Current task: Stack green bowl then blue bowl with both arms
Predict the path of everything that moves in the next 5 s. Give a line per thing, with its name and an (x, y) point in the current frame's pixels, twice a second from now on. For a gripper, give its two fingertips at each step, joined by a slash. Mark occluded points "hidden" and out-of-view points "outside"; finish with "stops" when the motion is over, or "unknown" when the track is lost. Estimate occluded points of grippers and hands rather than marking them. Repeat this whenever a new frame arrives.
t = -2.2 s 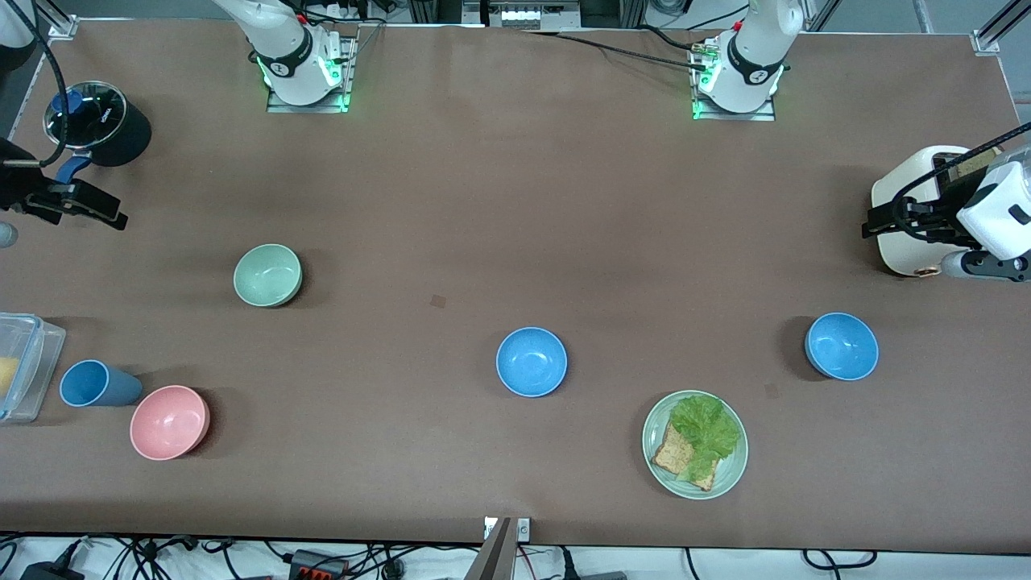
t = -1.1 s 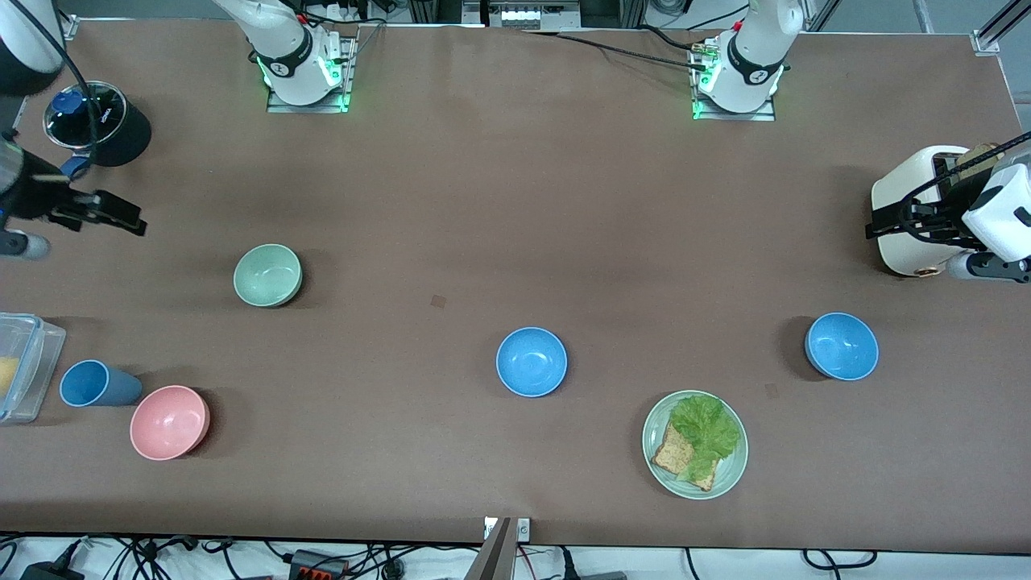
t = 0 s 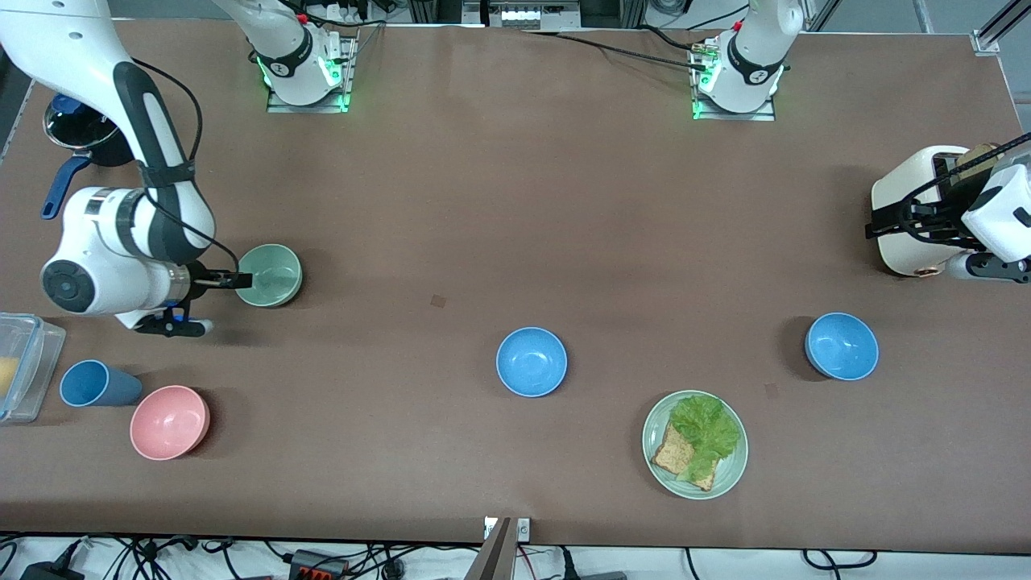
green bowl: (267, 275) (267, 275) (271, 271) (340, 268) (410, 261) (472, 246) (533, 232) stops
blue bowl: (841, 346) (841, 346) (841, 346) (841, 346) (841, 345) (841, 341) (841, 336) (833, 316) (793, 284) (709, 260) (625, 237)
robot's left gripper: (869, 233)/(928, 236) (860, 258)/(913, 259) (851, 315)/(898, 318) (856, 335)/(900, 343) (853, 343)/(895, 353) (855, 345)/(876, 351) (869, 348)/(872, 349) (864, 328)/(866, 329) (823, 292)/(825, 293) (743, 254)/(745, 254) (649, 229)/(651, 229)
robot's right gripper: (205, 275)/(247, 278) (224, 268)/(252, 270) (238, 268)/(242, 268) (266, 280)/(268, 280) (397, 254)/(399, 254) (486, 239)/(488, 239) (499, 230)/(503, 230) (470, 251)/(505, 250) (337, 290)/(390, 296) (248, 304)/(302, 313) (182, 317)/(236, 327)

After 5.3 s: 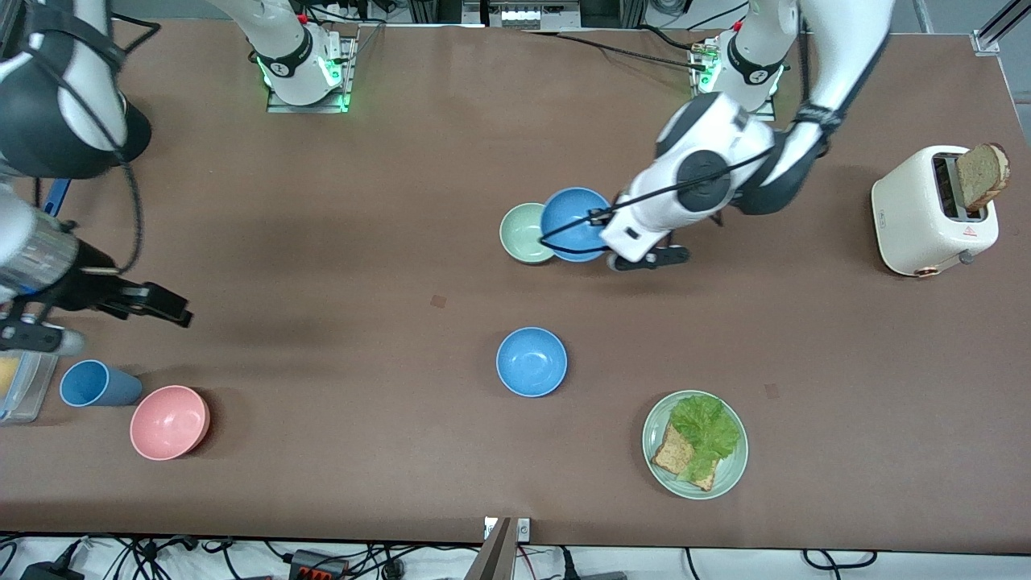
blue bowl: (577, 224) (556, 228) (547, 229) (537, 229) stops
robot's left gripper: (608, 221)/(611, 220) (582, 225)/(584, 225) (577, 224)/(579, 224) (564, 221)/(566, 221) (561, 228)/(576, 226) (594, 246)/(614, 241) (669, 268)/(706, 263) (741, 285)/(788, 292) (793, 277)/(847, 284) (868, 237)/(929, 233) (856, 223)/(918, 221)
robot's right gripper: (127, 313)/(184, 321) (61, 289)/(118, 293) (56, 269)/(119, 271) (73, 250)/(134, 251) (85, 240)/(143, 241) (84, 239)/(142, 240) (87, 236)/(146, 237) (88, 235)/(146, 236) (80, 219)/(140, 220) (69, 211)/(130, 211) (71, 210)/(132, 211)

